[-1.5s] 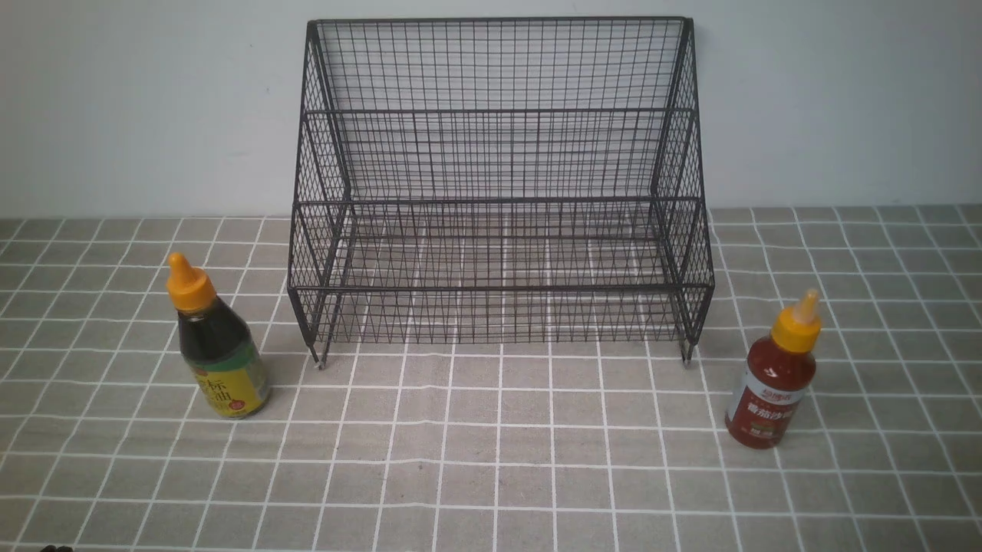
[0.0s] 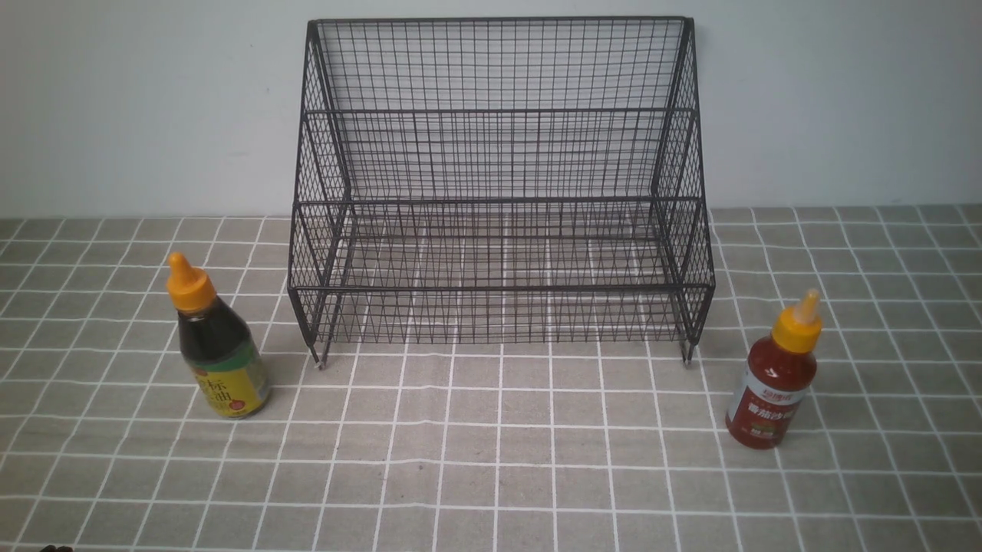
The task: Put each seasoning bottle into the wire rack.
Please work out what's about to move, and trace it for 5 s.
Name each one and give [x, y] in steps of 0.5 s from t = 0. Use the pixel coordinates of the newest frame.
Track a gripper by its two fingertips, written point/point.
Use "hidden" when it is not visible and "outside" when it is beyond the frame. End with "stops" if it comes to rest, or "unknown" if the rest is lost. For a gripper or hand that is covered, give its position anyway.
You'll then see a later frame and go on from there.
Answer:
red sauce bottle: [775, 377] [775, 377] [775, 377] [785, 317] [794, 258] [804, 198] [701, 150] [640, 239] [626, 246] [613, 252] [605, 256]
robot's left gripper: outside outside outside outside outside outside outside outside outside outside [21, 525]/[21, 525]
robot's right gripper: outside outside outside [783, 300]/[838, 292] [769, 347]/[805, 339] [818, 156]/[863, 148] [708, 88]/[746, 83] [630, 193]/[663, 184] [611, 162]/[667, 144] outside outside

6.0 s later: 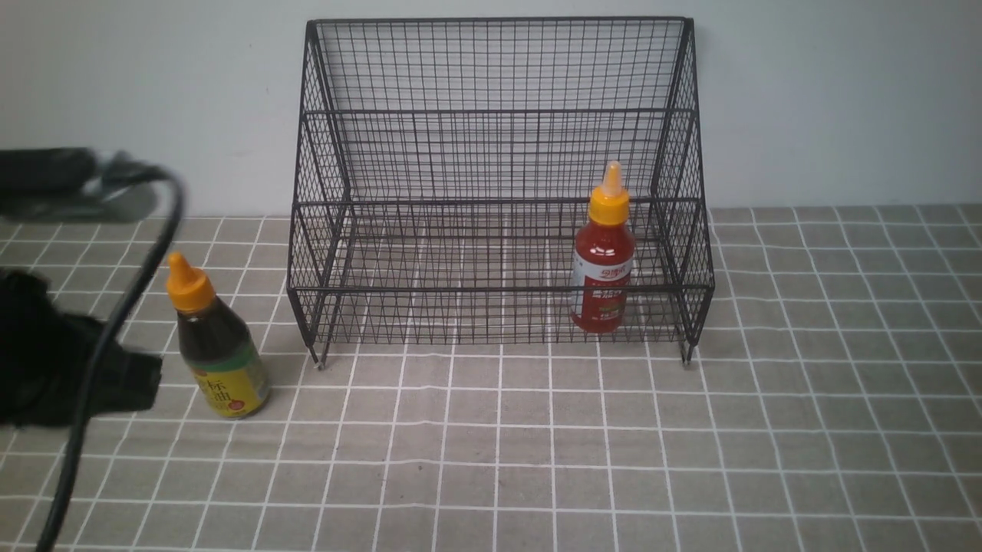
dark sauce bottle with yellow label: [216, 342] [216, 342] [216, 342] [221, 274] [225, 205] [289, 184] [338, 234] [358, 255] stops
robot's left gripper: [117, 372]/[117, 372] [101, 250]/[103, 250] [123, 230]/[196, 239] [161, 279]/[199, 284] [86, 148]/[135, 156] [269, 53]/[312, 62] [319, 165]/[355, 173] [299, 160]/[356, 172] [185, 7]/[186, 7] outside outside

